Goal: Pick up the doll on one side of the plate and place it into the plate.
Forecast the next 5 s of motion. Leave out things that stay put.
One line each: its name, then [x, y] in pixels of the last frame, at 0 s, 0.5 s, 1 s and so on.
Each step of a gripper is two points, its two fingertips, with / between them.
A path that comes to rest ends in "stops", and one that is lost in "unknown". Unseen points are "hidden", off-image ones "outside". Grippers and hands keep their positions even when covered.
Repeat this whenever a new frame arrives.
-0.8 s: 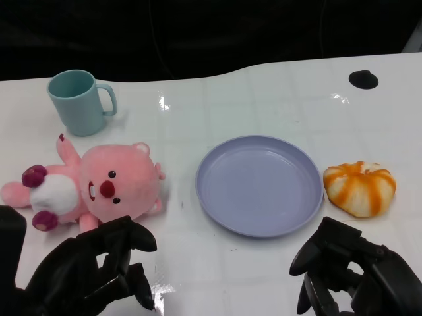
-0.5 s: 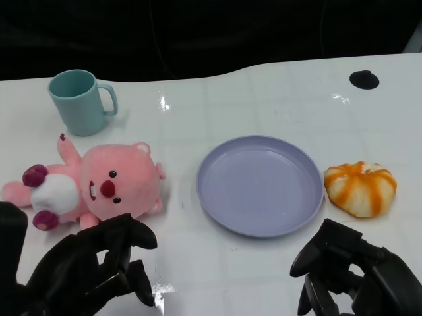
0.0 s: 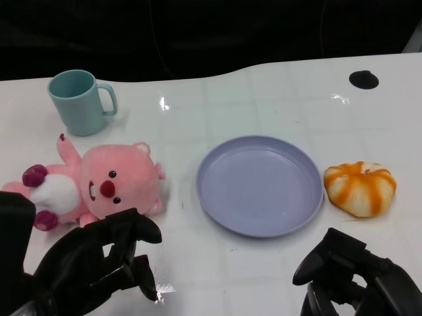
pink plush doll: [90, 186] [90, 186] [90, 186] [90, 186] [90, 186] [90, 186] [91, 185] [91, 177] [104, 175] [121, 176] [143, 163]
left gripper: [156, 300]/[160, 241] [158, 292]/[164, 234] [162, 246]/[159, 185] [135, 233]/[135, 166] [109, 220]/[110, 147] [82, 207]/[86, 128] [81, 211]/[81, 156] [80, 199]/[82, 159] [93, 195]/[94, 158] [110, 195]/[109, 159] [131, 184]/[130, 144]
right gripper: [301, 315]/[294, 283] [303, 315]/[296, 283] [303, 315]/[297, 280] [304, 314]/[298, 276] [304, 312]/[300, 273] [305, 310]/[301, 269] [307, 312]/[302, 270] [307, 313]/[302, 271] [313, 312]/[308, 270] [319, 312]/[315, 269] [320, 312]/[316, 269]

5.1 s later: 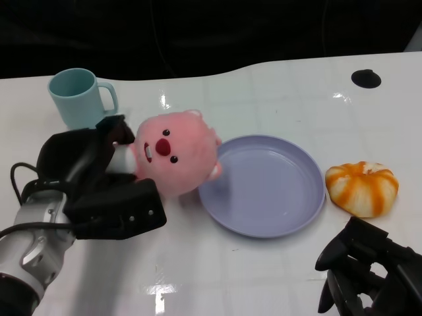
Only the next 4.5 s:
pink plush doll: [148, 160] [196, 144] [231, 149] [254, 157] [266, 177] [262, 171] stops
left gripper: [135, 181]/[134, 140] [178, 166]/[181, 122] [213, 169]/[217, 128] [234, 173]/[239, 131] [240, 181]/[247, 127] [229, 171]/[237, 113] [198, 185]/[207, 142] [183, 236]/[188, 182] [172, 291]/[175, 234] [162, 300]/[167, 239]
right gripper: [320, 312]/[316, 269] [319, 311]/[316, 268] [318, 313]/[314, 270] [316, 314]/[312, 271] stops

